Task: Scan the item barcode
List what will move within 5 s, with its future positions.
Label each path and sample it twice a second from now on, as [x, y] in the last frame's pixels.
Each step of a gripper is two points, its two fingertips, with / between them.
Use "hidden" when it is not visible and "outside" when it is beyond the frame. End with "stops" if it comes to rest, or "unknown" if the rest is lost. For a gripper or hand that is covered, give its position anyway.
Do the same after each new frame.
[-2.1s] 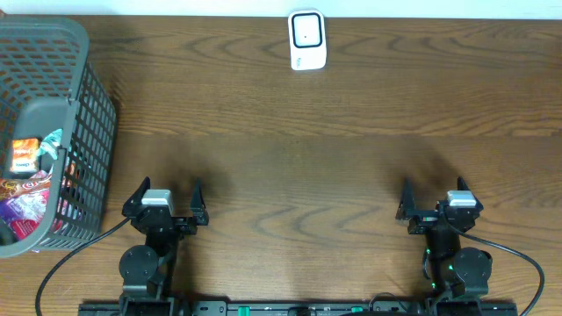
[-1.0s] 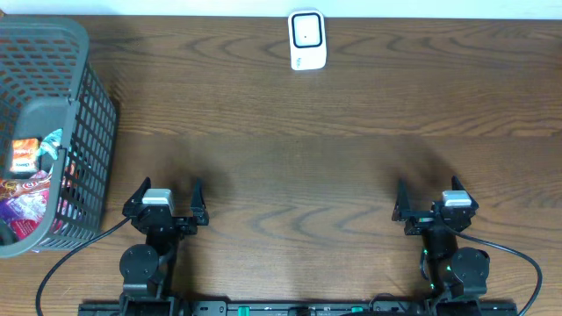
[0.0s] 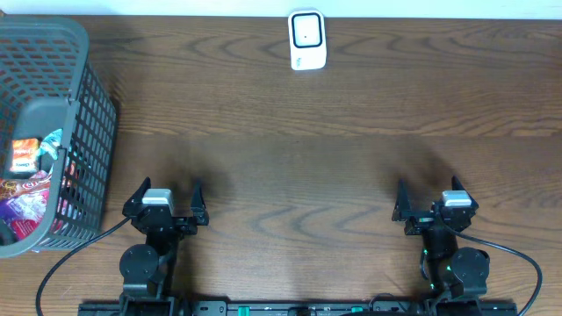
red-orange candy bar: [35, 182] [35, 182] [35, 182] [35, 182] hidden [35, 182] [37, 181] [39, 177] [43, 173] [54, 176] [56, 176]
left gripper: [147, 177]/[198, 178] [193, 179]/[234, 199] [198, 168]/[239, 207] [181, 125]/[225, 168] [161, 74]/[205, 104] outside [20, 134]/[35, 139] [28, 143]/[43, 149] [19, 133]/[33, 142] outside [29, 116]/[44, 124]

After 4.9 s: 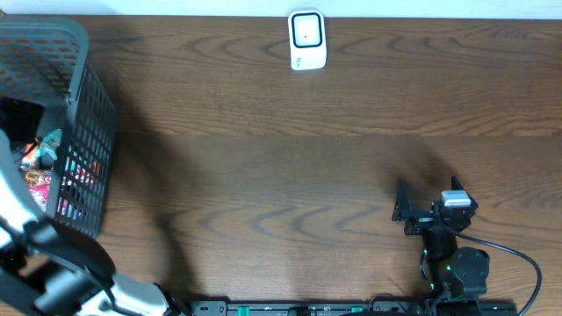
red-orange candy bar: [54, 176] [59, 174] [52, 157] [70, 103] [160, 78] [248, 132] [269, 146] stops
teal wrapped packet: [53, 146] hidden [58, 166] stops
left gripper: [25, 107]/[42, 112] [45, 150]/[50, 168] [34, 136]/[38, 154] [50, 85]/[57, 106] [154, 67]/[166, 83] [244, 125]/[256, 129] [234, 75]/[239, 95] [37, 44]/[60, 68] [37, 139]/[52, 147] [33, 176]/[48, 182] [30, 179]/[40, 184]

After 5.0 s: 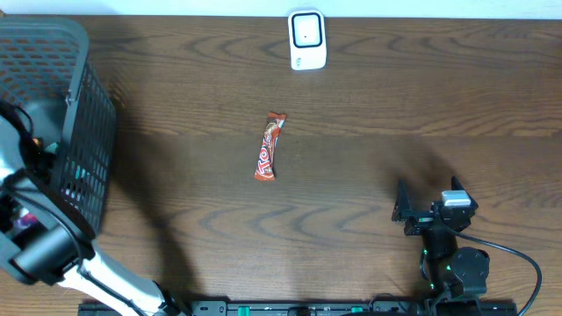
purple and pink packet: [30, 202] [4, 90] [225, 47] [262, 78] [298, 108] [321, 126] stops
left gripper: [30, 179]/[40, 184] [0, 91]/[11, 100] [221, 54]/[232, 77] [227, 40]/[237, 66] [233, 25]/[241, 56] [171, 41]/[181, 67] [7, 105]/[23, 111] [32, 128]/[48, 128] [44, 151]/[60, 146] [48, 155]/[58, 151] [47, 149]/[57, 144]

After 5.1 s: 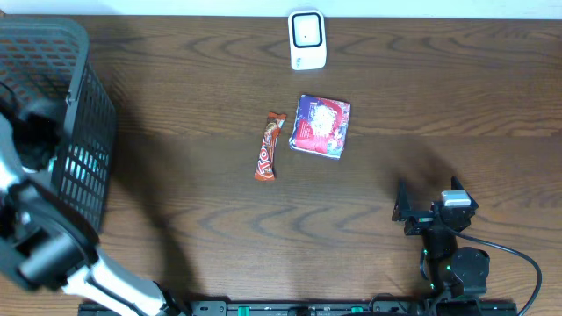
teal wrapped packet: [67, 161] [68, 146] [68, 144] [57, 134] [45, 121] [74, 76] [210, 50] [342, 95] [369, 135] [375, 147] [375, 147]
left gripper: [46, 146]/[56, 140] outside [30, 107]/[47, 107] [37, 121]/[50, 113] [31, 119]/[41, 109] [69, 80]/[79, 81] [208, 52]/[218, 66] [337, 89]/[343, 105] [361, 111]/[362, 131] [292, 68]/[293, 95] [137, 51]/[148, 74]

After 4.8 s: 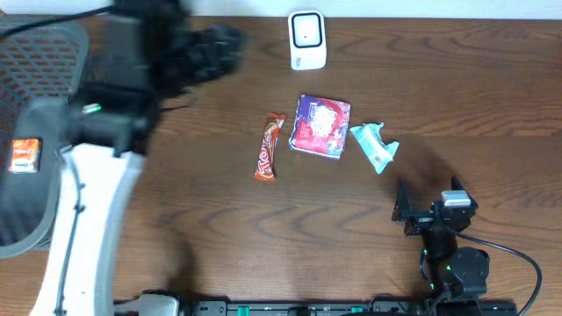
small orange tissue pack: [25, 155] [25, 155] [25, 155] [25, 155] hidden hidden hidden hidden [170, 68] hidden [283, 140]
left gripper: [235, 32]/[237, 61] [25, 74]/[46, 88] [4, 116]/[16, 121] [22, 138]/[41, 135] [26, 146]/[45, 144] [20, 131]/[38, 132] [10, 101]/[25, 105] [70, 75]/[83, 90] [211, 93]/[226, 108] [274, 140]/[295, 138] [246, 102]/[260, 118]

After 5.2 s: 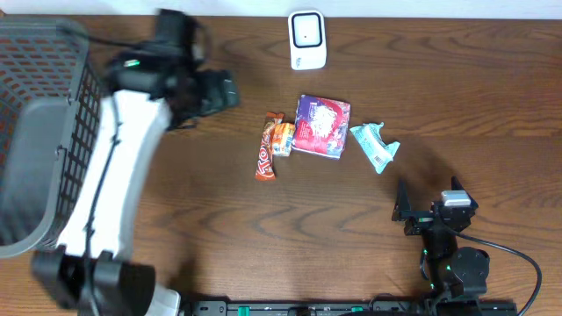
left gripper: [228, 75]/[235, 104] [170, 86]/[187, 114] [151, 87]/[170, 114] stops
right gripper: [401, 180]/[455, 176] [401, 180]/[455, 176] [400, 184]/[451, 167] [410, 179]/[468, 154] [402, 159]/[421, 129] [382, 142]/[375, 111] [366, 129]/[366, 103] [350, 116]/[357, 95] [361, 117]/[367, 93] [373, 117]/[377, 91] [380, 118]/[384, 90]

